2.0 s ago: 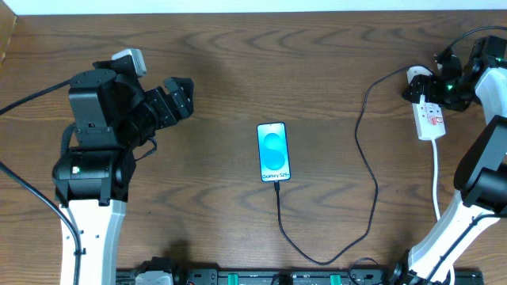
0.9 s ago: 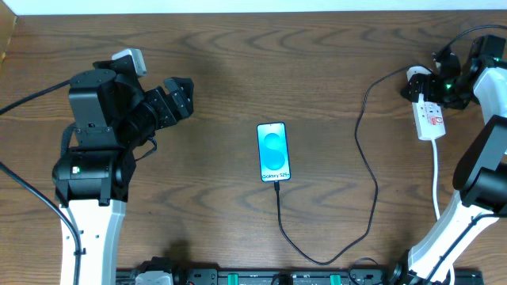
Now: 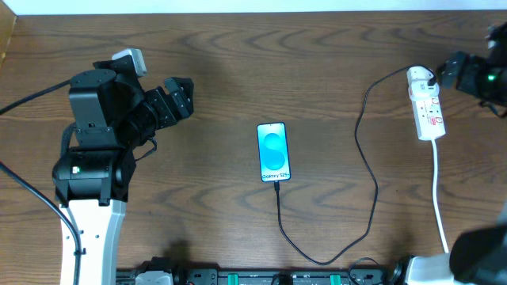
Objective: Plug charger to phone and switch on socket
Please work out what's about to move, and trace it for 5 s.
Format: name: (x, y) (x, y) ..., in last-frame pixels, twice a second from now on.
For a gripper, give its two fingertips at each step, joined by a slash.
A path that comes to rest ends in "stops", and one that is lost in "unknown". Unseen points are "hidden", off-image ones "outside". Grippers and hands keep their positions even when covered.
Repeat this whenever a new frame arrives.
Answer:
robot's left gripper: (157, 91)/(191, 81) (157, 91)/(191, 81) (157, 91)/(191, 81) (157, 91)/(191, 81) (162, 137)/(195, 128) (148, 145)/(185, 146) (154, 155)/(193, 160) (150, 158)/(189, 162) (139, 162)/(177, 159) stops
robot's right gripper: (438, 71)/(479, 84) (450, 65)/(495, 78) stops

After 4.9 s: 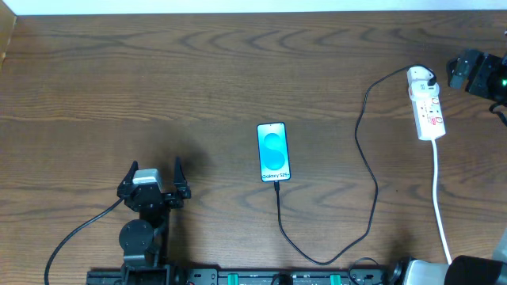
robot's right gripper: (450, 65)/(495, 78) (450, 66)/(495, 79) (389, 96)/(432, 94) (370, 149)/(410, 143) (367, 163)/(409, 159) (378, 159)/(422, 158) stops

